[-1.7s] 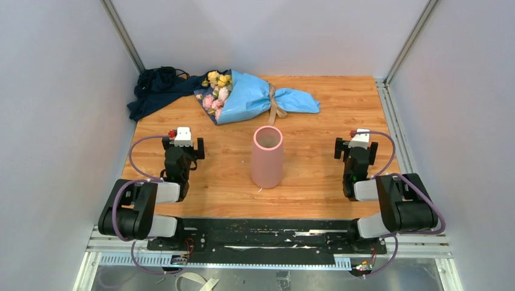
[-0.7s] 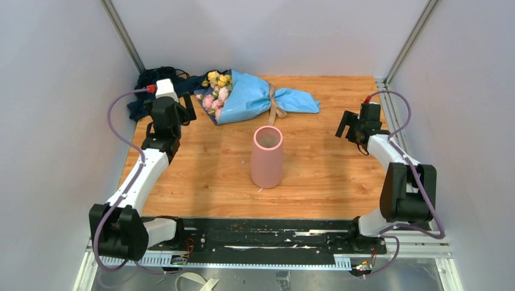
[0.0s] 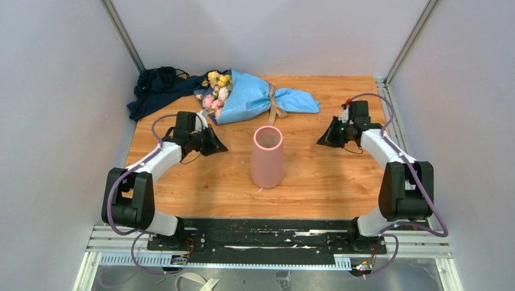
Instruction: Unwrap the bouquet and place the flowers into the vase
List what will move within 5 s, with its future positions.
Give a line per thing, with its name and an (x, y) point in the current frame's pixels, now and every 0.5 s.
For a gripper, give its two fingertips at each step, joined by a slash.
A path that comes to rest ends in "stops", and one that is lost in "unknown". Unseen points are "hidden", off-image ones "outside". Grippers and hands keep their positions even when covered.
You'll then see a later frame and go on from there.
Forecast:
pink cylindrical vase: (267, 157) (267, 157) (269, 156) (272, 155) (280, 152) (299, 144) (317, 137) (324, 135) stops
robot's left gripper: (228, 149)/(228, 149) (240, 171)/(240, 171) (246, 188)/(246, 188) (255, 183)/(255, 183) (267, 178)/(267, 178) (281, 168)/(281, 168) (298, 161)/(298, 161) (302, 161)/(302, 161) (284, 160)/(284, 160) (278, 157)/(278, 157) (276, 158)/(276, 158)
robot's right gripper: (318, 142)/(318, 142) (301, 156)/(301, 156) (302, 162)/(302, 162) (305, 164)/(305, 164) (314, 158)/(314, 158) (332, 151)/(332, 151) (340, 157)/(340, 157) (340, 163)/(340, 163) (322, 179)/(322, 179) (314, 175)/(314, 175) (310, 168)/(310, 168)

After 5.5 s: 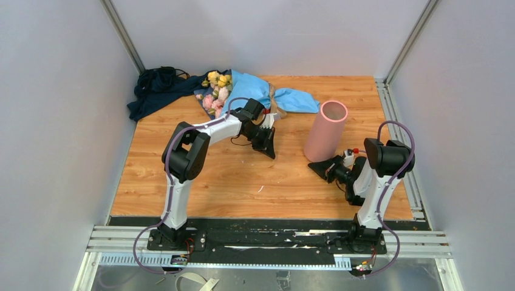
pink cylindrical vase: (325, 132) (322, 118) (320, 104) (320, 102) (320, 102) (320, 102) (324, 99) stops
robot's left gripper: (275, 158)/(275, 158) (275, 157)/(275, 157) (275, 153)/(275, 153) (275, 145)/(275, 145) (288, 129)/(288, 129) (305, 131)/(305, 131) (307, 129)/(307, 129) (273, 118)/(279, 118) (235, 110)/(253, 105) (238, 107)/(248, 104) (241, 118)/(241, 118)
robot's right gripper: (309, 164)/(309, 164) (306, 157)/(306, 157) (308, 135)/(308, 135) (307, 133)/(307, 133) (308, 139)/(308, 139) (310, 136)/(310, 136) (311, 136)/(311, 136) (292, 143)/(292, 143) (268, 139)/(282, 131) stops

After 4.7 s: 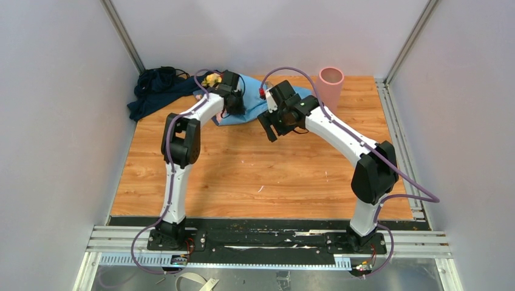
bouquet in blue wrapping paper: (249, 99) (238, 104) (233, 119) (232, 124) (238, 125) (243, 126) stops
tan ribbon: (274, 106) (263, 109) (248, 130) (245, 138) (239, 141) (237, 143) (243, 142) stops
robot's left gripper: (241, 113)/(244, 113) (236, 122)/(236, 122) (213, 132)/(213, 132) (210, 131)/(210, 131) (219, 125)/(219, 125) (215, 119)/(234, 119) (210, 131)/(226, 120) (217, 137)/(225, 122) (216, 138)/(225, 123) stops
robot's right gripper: (270, 138)/(285, 129) (268, 136)/(282, 127) (259, 107)/(272, 101) (270, 126)/(272, 126) (259, 154)/(259, 154) (261, 146)/(261, 146) (268, 125)/(284, 122) (267, 121)/(280, 121) (267, 125)/(278, 125) (265, 134)/(275, 133) (268, 133)/(269, 133)

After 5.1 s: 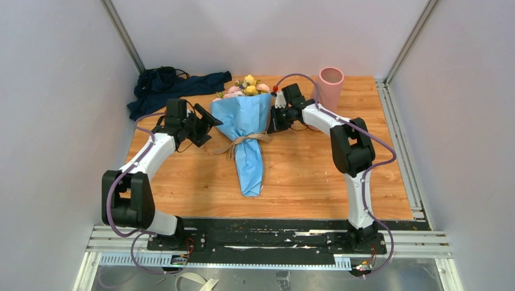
tan ribbon: (244, 141) (244, 141) (244, 141) (244, 141) (245, 141) (246, 139) (246, 133) (244, 128) (227, 139) stops
robot's left gripper: (212, 137)/(222, 123) (211, 143)/(222, 131) (216, 153)/(220, 137) (220, 154)/(220, 141) (226, 158)/(226, 145) (227, 152)/(227, 147) (229, 145)/(229, 145) (219, 122)/(219, 122) (198, 133)/(198, 133) stops
robot's right gripper: (268, 133)/(268, 133) (268, 131)/(268, 131) (268, 132)/(268, 132) (270, 135)/(270, 135) (271, 137)/(271, 137) (272, 139)/(272, 139) (272, 137)/(272, 137) (273, 116)/(273, 116) (275, 115)/(275, 115) (261, 130)/(270, 129) (252, 136)/(260, 134)

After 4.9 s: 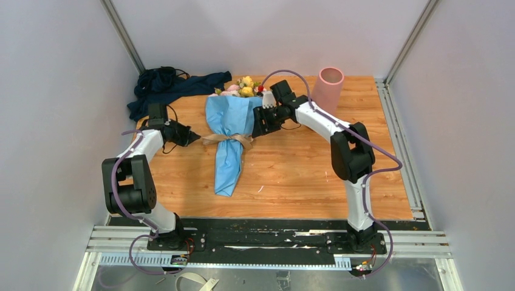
tan ribbon: (227, 139) (227, 139) (227, 139) (227, 139) (230, 140) (232, 139) (234, 137) (236, 136) (238, 136) (240, 135) (246, 144)
robot's left gripper: (200, 136)/(200, 136) (200, 138)/(200, 138) (200, 141)/(200, 141) (200, 139)/(200, 139) (201, 140)/(201, 140) (202, 131)/(202, 131) (194, 127)/(194, 127) (181, 115)/(181, 115) (166, 124)/(166, 124) (158, 118)/(161, 112) (179, 116)/(197, 103)
robot's right gripper: (253, 136)/(261, 134) (248, 146)/(256, 143) (245, 151)/(253, 147) (245, 148)/(250, 146) (252, 151)/(252, 151) (256, 140)/(256, 140) (268, 136)/(268, 136) (284, 119)/(284, 119) (307, 110)/(307, 110) (309, 107)/(315, 106) (248, 127)/(259, 119)

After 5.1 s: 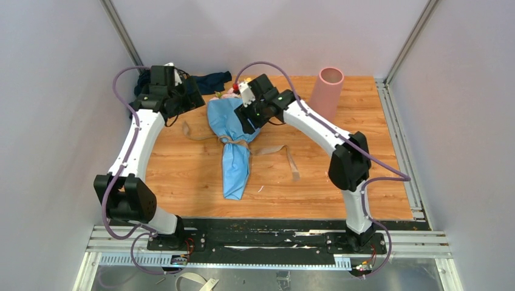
tan ribbon: (248, 147) (248, 147) (248, 147) (248, 147) (248, 147) (248, 148) (247, 149) (243, 147) (267, 122) (291, 114) (303, 134)
robot's left gripper: (182, 110)/(203, 102) (178, 108)/(199, 101) (178, 112)/(198, 105) (178, 114)/(199, 106) (192, 121)/(211, 114) (218, 128)/(234, 121) (221, 141)/(236, 134) stops
robot's right gripper: (245, 131)/(255, 122) (243, 136)/(251, 128) (239, 142)/(244, 136) (239, 142)/(240, 140) (239, 141)/(239, 141) (238, 140)/(238, 140) (238, 141)/(238, 141) (240, 133)/(240, 133) (265, 88)/(265, 88) (341, 51)/(341, 51) (335, 80)/(335, 80)

